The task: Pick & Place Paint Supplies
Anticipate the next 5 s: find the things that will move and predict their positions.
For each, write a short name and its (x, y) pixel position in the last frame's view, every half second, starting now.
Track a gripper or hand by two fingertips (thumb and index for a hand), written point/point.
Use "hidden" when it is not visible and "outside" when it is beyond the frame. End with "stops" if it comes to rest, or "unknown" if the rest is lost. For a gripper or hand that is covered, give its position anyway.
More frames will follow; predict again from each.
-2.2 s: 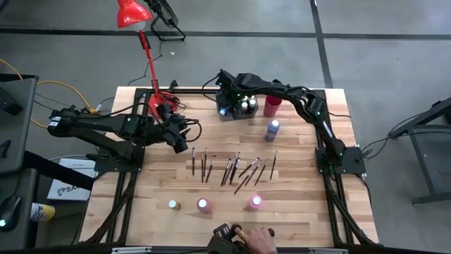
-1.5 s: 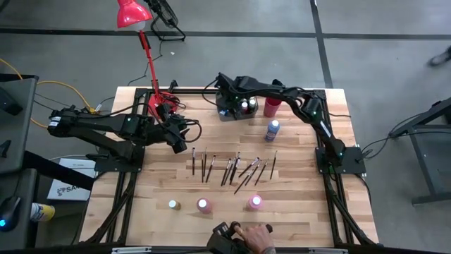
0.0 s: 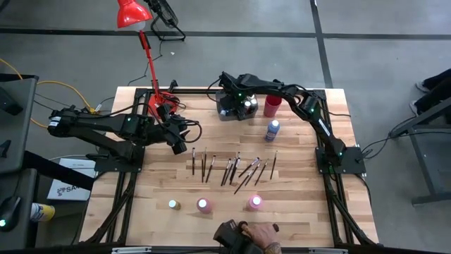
hand on the right: (246, 236)/(242, 226) (244, 234)/(239, 224) (241, 233)/(236, 223) (247, 234)/(243, 224) (242, 235)/(238, 224) (235, 236)/(230, 225) (234, 236)/(227, 226) (238, 232)/(230, 222) (238, 233)/(231, 223) (239, 233)/(233, 223) (242, 234)/(237, 225)
robot's right gripper: (234, 114)/(231, 107) (229, 108)/(227, 102) (226, 110)/(223, 104) (234, 112)/(232, 106) (226, 103)/(223, 97) (229, 109)/(225, 104) (228, 112)/(222, 108) (230, 111)/(225, 106) (233, 111)/(229, 106) (227, 111)/(223, 106) (235, 113)/(231, 107)

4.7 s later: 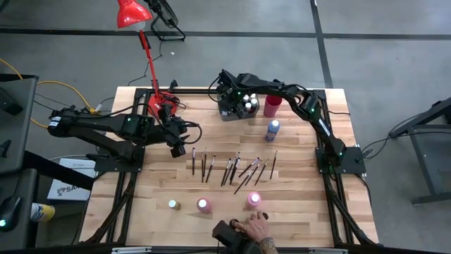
hand on the right: (240, 234)/(233, 224) (240, 235)/(234, 225) (238, 234)/(231, 225) (238, 234)/(232, 224) (239, 234)/(233, 224) (239, 235)/(234, 225) (241, 237)/(235, 227) (242, 239)/(237, 230) (245, 240)/(240, 230) (246, 240)/(241, 230) (244, 240)/(237, 229)
robot's right gripper: (229, 111)/(225, 106) (236, 112)/(233, 107) (226, 110)/(222, 105) (232, 111)/(228, 106) (231, 111)/(227, 106) (232, 111)/(228, 105) (233, 111)/(229, 105) (232, 114)/(229, 108) (234, 117)/(230, 111) (233, 116)/(231, 112) (219, 102)/(219, 100)

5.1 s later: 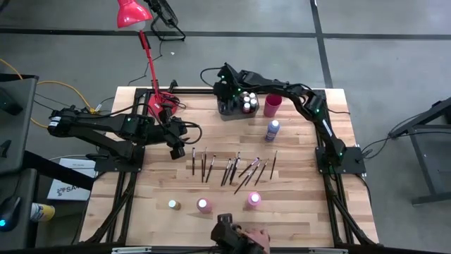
blue paint bottle with white cap: (225, 110) (228, 111) (227, 111) hidden hidden hidden hidden (235, 110) (235, 108) (240, 101) (240, 102)
hand on the right: (245, 241)/(237, 231) (249, 242)/(245, 230) (240, 241)/(234, 229) (238, 241)/(232, 229) (243, 241)/(237, 231) (245, 243)/(239, 233) (246, 245)/(240, 236) (246, 247)/(241, 238) (248, 249)/(242, 238) (253, 252)/(252, 242) (254, 253)/(254, 245)
robot's right gripper: (218, 100)/(218, 100) (231, 106)/(231, 105) (227, 112)/(224, 104) (226, 114)/(223, 107) (231, 119)/(227, 113) (232, 118)/(229, 112) (231, 115)/(229, 110) (224, 109)/(224, 104) (221, 103)/(223, 99) (228, 91)/(231, 88) (229, 92)/(232, 89)

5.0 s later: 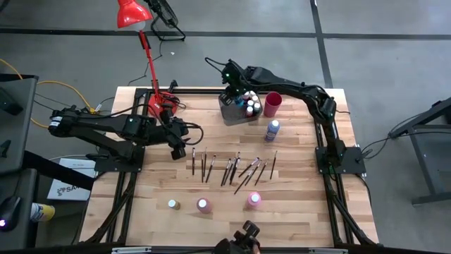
blue paint bottle with white cap: (240, 102) (235, 107) (233, 104) (232, 87) (224, 96) (216, 104) (214, 111) (214, 113) (214, 115) stops
robot's left gripper: (186, 126)/(190, 137) (188, 127)/(191, 138) (191, 120)/(194, 132) (215, 104)/(217, 117) (218, 98)/(219, 111) (219, 102)/(218, 114) (218, 110)/(218, 115) (218, 111)/(217, 116) (217, 114)/(217, 118) (215, 116)/(215, 120) (214, 116)/(214, 121)
robot's right gripper: (229, 92)/(232, 89) (224, 99)/(228, 95) (220, 96)/(223, 93) (228, 83)/(230, 78) (220, 99)/(221, 92) (211, 105)/(212, 98) (217, 108)/(218, 99) (235, 103)/(236, 91) (220, 116)/(220, 104) (213, 121)/(214, 109) (218, 119)/(218, 110)

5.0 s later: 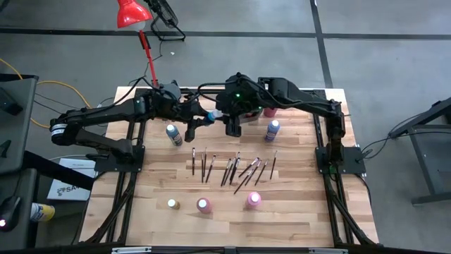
blue paint bottle with white cap: (212, 117) (213, 118) (215, 119) (219, 114) (231, 95) hidden hidden hidden hidden hidden hidden
robot's left gripper: (214, 116)/(214, 121) (213, 117)/(213, 121) (214, 115)/(213, 122) (211, 106)/(211, 119) (199, 99)/(201, 113) stops
robot's right gripper: (218, 119)/(218, 110) (216, 118)/(217, 112) (217, 119)/(217, 113) (224, 115)/(226, 109) (236, 90)/(240, 86) (240, 95)/(245, 93) (242, 100)/(246, 98) (242, 102)/(247, 100) (243, 103)/(248, 101) (241, 104)/(248, 100) (237, 97)/(244, 93)

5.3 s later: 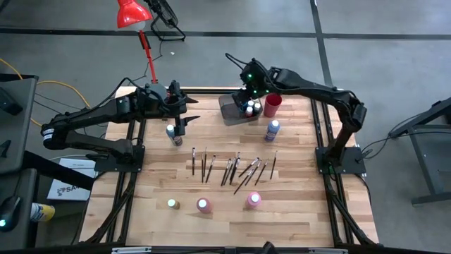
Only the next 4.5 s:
robot's left gripper: (198, 101)/(199, 115) (198, 103)/(199, 117) (192, 113)/(192, 126) (179, 150)/(175, 162) (169, 183)/(162, 195) (170, 194)/(164, 205) (179, 200)/(173, 211) (179, 200)/(176, 211) (180, 201)/(178, 208) (186, 200)/(185, 207)
robot's right gripper: (237, 97)/(243, 94) (249, 116)/(256, 112) (250, 131)/(256, 127) (251, 138)/(258, 133) (252, 150)/(257, 143) (253, 153)/(257, 145) (253, 154)/(257, 146) (253, 155)/(257, 147) (253, 155)/(257, 148) (248, 158)/(252, 150)

